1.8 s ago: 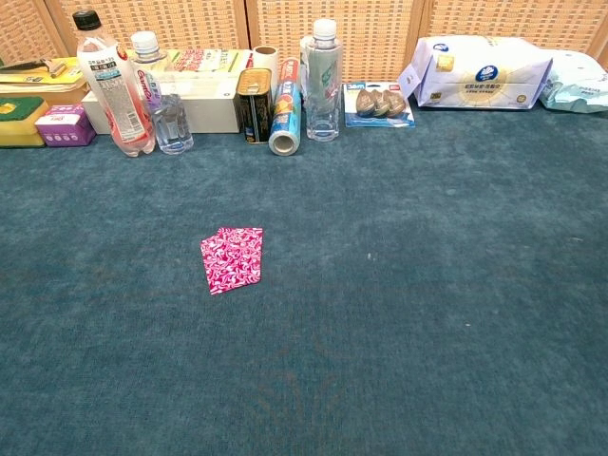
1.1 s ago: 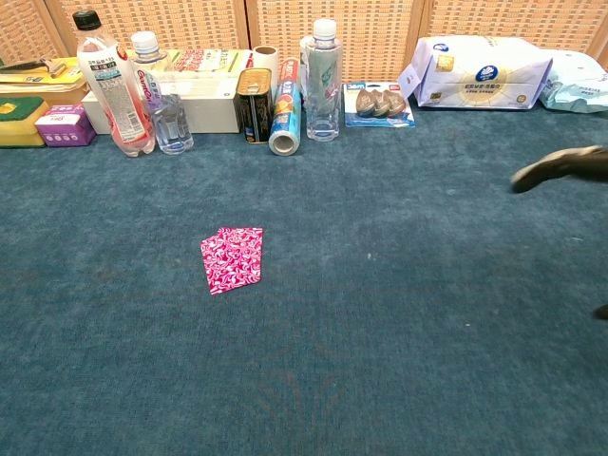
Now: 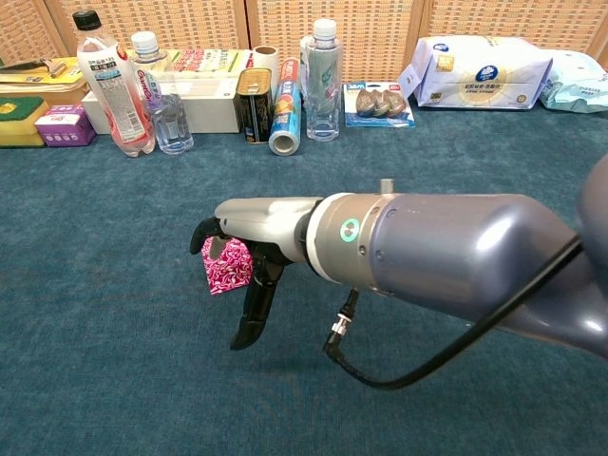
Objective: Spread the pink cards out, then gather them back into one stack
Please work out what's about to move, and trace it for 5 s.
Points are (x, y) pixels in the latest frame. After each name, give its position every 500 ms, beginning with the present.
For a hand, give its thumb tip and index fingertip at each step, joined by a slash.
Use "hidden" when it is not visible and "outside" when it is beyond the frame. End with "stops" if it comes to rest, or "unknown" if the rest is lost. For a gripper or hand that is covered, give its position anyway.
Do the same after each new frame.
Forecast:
pink patterned card: (228, 262) (230, 262) (246, 253) (285, 232) (330, 210) (357, 198) (359, 198) hidden (359, 198) hidden hidden
pink patterned card: (238, 255) (238, 255) (243, 252) (251, 249) (252, 248) (252, 248) (252, 248) (252, 248) (261, 246) (273, 238) (277, 237)
five-fingered robot hand: (234, 347)/(194, 252) (239, 350)/(199, 260) (270, 346)/(229, 264) (311, 317)/(272, 244) (349, 289)/(314, 221) (373, 255)/(350, 192) (292, 276)/(264, 203) (262, 324)/(234, 247) (291, 330)/(258, 257) (320, 302)/(291, 237) (308, 297)/(280, 232)

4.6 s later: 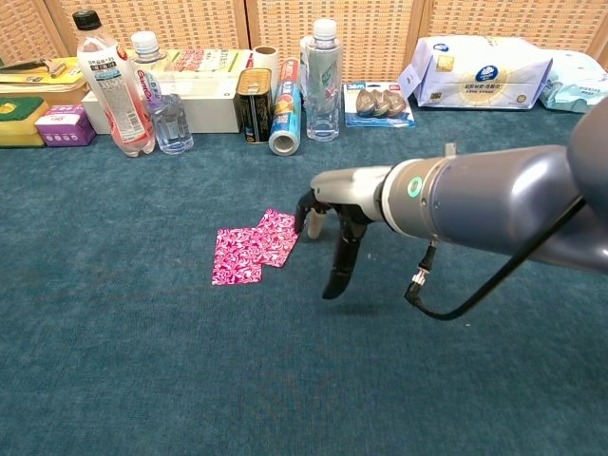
pink patterned card: (275, 237) (277, 237) (281, 236) (296, 239) (305, 242) (319, 243) (328, 244) stops
five-fingered robot hand: (326, 296)/(297, 233) (304, 297)/(276, 232) (309, 301)/(281, 236) (331, 291)/(301, 227) (327, 298)/(296, 234) (345, 306)/(310, 240) (364, 281)/(319, 213) (380, 255)/(332, 184) (392, 229)/(344, 162) (373, 224)/(322, 163) (365, 221)/(314, 166)

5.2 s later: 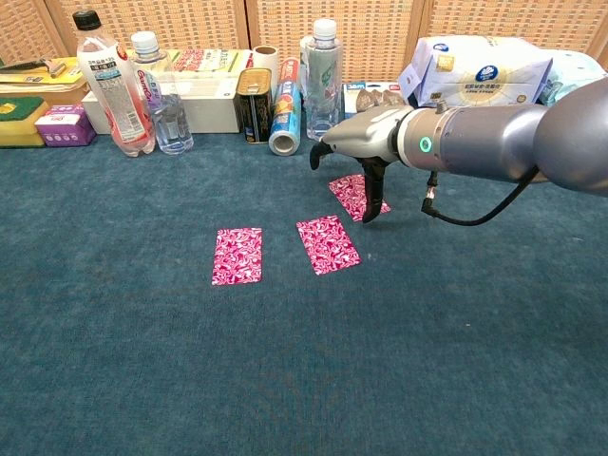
pink patterned card: (359, 198) (359, 198) (360, 198) (364, 198) (369, 195) (379, 201) (374, 220) (357, 233) (341, 238) stops
five-fingered robot hand: (366, 221)/(314, 168) (377, 221)/(331, 175) (377, 223)/(335, 180) (380, 222)/(341, 182) (387, 219)/(345, 179) (394, 228)/(354, 183) (387, 248)/(348, 200) (368, 261)/(331, 212) (352, 266)/(316, 216) stops

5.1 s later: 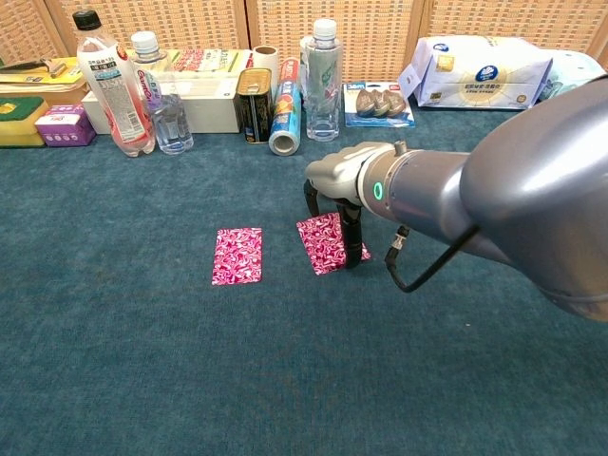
five-fingered robot hand: (351, 266)/(315, 216) (342, 271)/(308, 216) (300, 284)/(264, 222) (263, 289)/(233, 214) (258, 289)/(236, 215) (257, 295)/(239, 223) (253, 292)/(239, 223) (243, 292)/(239, 224) (239, 289)/(238, 227) (238, 286)/(238, 229) (240, 282)/(239, 228)

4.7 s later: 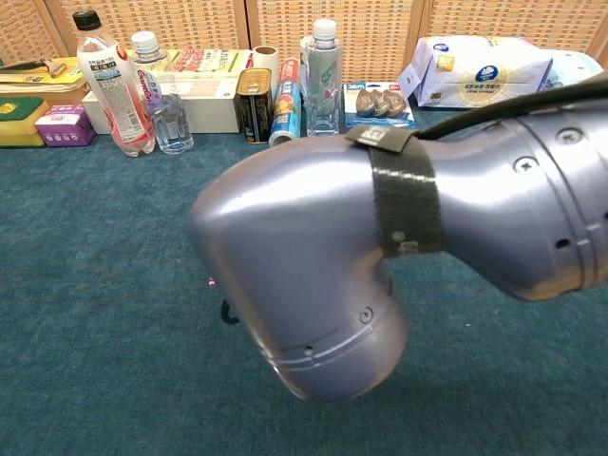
pink patterned card: (236, 256) (237, 255) (244, 250) (265, 241) (303, 238) (321, 243) (328, 232) (336, 226) (339, 226) (336, 227) (341, 229)
five-fingered robot hand: (237, 284)/(238, 229) (241, 281)/(240, 227) (249, 275)/(245, 223) (275, 265)/(261, 212) (317, 257)/(294, 211) (332, 257)/(313, 221) (339, 241)/(321, 207) (346, 234)/(329, 202) (350, 234)/(331, 202) (350, 237)/(328, 202) (356, 241)/(332, 205)

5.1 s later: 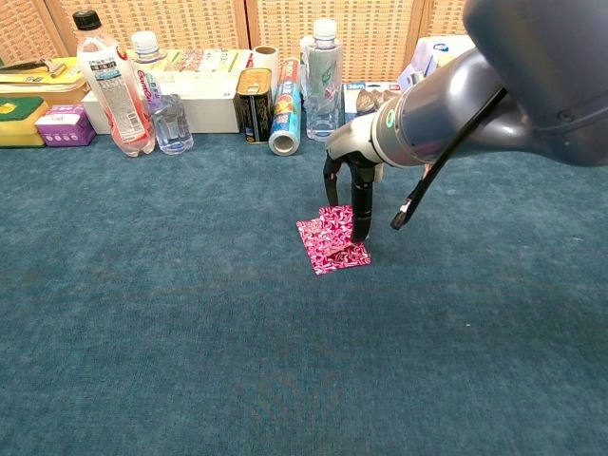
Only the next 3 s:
five-fingered robot hand: (357, 241)/(333, 205) (357, 241)/(332, 203) (356, 247)/(329, 204) (355, 252)/(326, 206) (355, 250)/(324, 202) (359, 199)/(308, 133) (523, 143)/(466, 36)

